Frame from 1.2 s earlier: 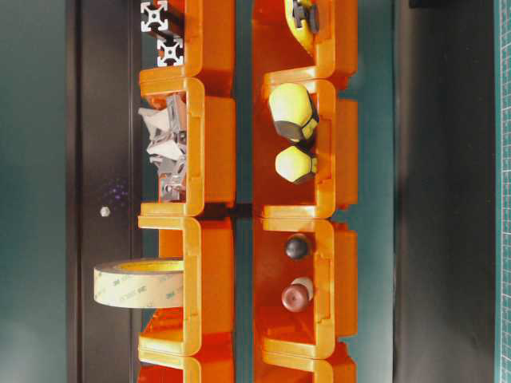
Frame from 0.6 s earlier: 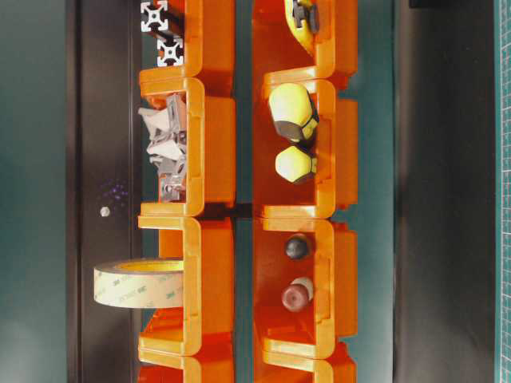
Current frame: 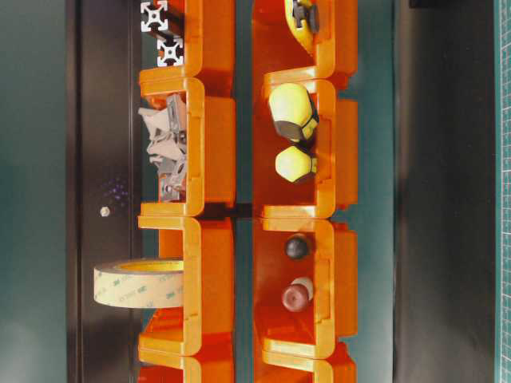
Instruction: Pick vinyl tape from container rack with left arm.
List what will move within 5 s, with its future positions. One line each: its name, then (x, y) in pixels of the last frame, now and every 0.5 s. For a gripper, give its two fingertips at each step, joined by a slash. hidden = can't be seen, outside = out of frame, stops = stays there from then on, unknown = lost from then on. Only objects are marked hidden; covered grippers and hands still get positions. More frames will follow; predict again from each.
red vinyl tape roll: hidden hidden hidden hidden hidden (27, 365) (59, 312) (346, 265) (501, 256) (501, 255) hidden
black robot gripper: outside outside outside outside outside outside outside (344, 283)/(356, 309) (509, 282)/(509, 310) (503, 273)/(509, 315) (475, 264)/(509, 335)

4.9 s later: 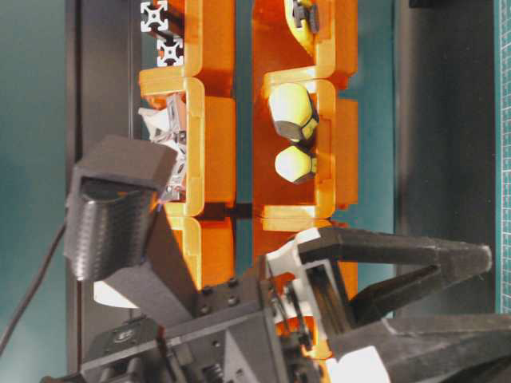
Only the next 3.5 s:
black robot gripper: (489, 259)/(509, 330) (454, 272)/(509, 344) outside outside outside outside outside outside

